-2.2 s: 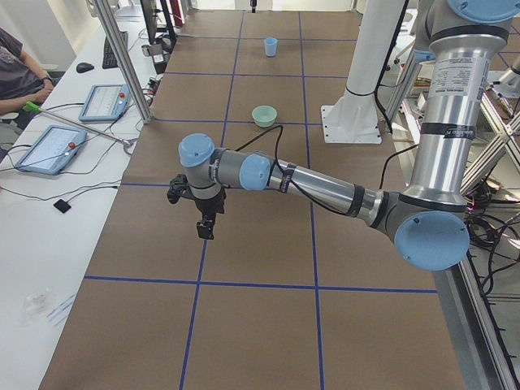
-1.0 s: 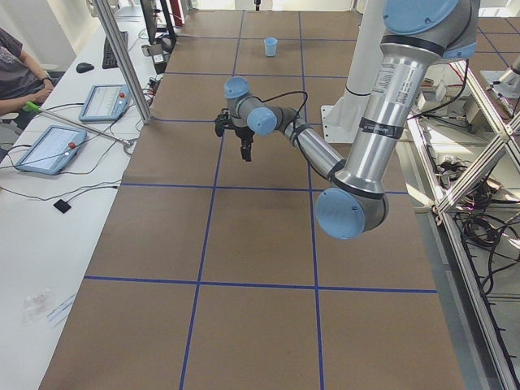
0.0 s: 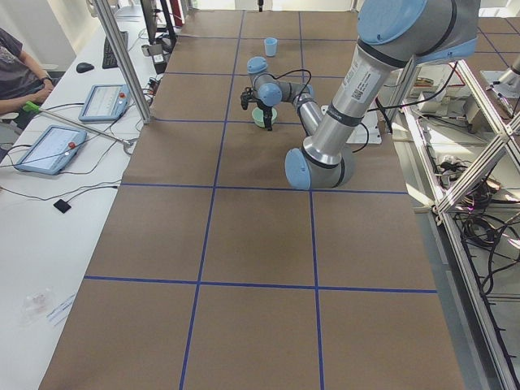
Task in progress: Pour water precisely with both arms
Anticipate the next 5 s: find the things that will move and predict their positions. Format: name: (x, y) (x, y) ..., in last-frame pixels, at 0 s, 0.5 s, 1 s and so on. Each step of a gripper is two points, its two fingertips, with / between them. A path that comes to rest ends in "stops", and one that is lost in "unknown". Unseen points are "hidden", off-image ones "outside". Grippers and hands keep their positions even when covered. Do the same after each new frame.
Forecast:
light green bowl: (264, 116) (264, 116) (264, 116) (265, 116) (265, 118) (256, 135) (247, 151) (242, 185) (240, 211) (239, 225) (239, 230)
robot's left gripper: (270, 131)/(271, 118) (271, 129)/(270, 117) (270, 129)/(270, 119) (270, 126)/(270, 124) (266, 123)/(266, 123) (252, 123)/(252, 123) (245, 153)/(245, 153) (241, 197)/(241, 196) (238, 230)/(238, 229) (238, 237)/(238, 234) (233, 239)/(237, 219)

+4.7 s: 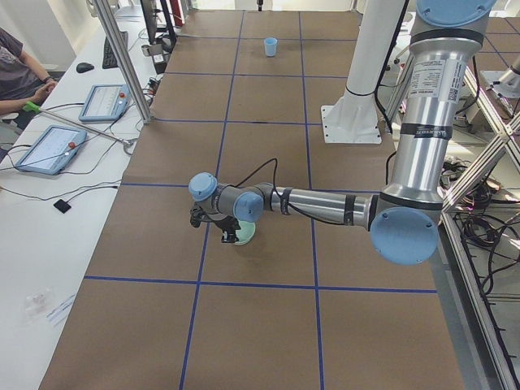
robot's left gripper: (237, 240)/(239, 231) (229, 233)/(234, 211) (209, 238)/(219, 214) (211, 265)/(222, 239) (217, 268)/(225, 241) stops

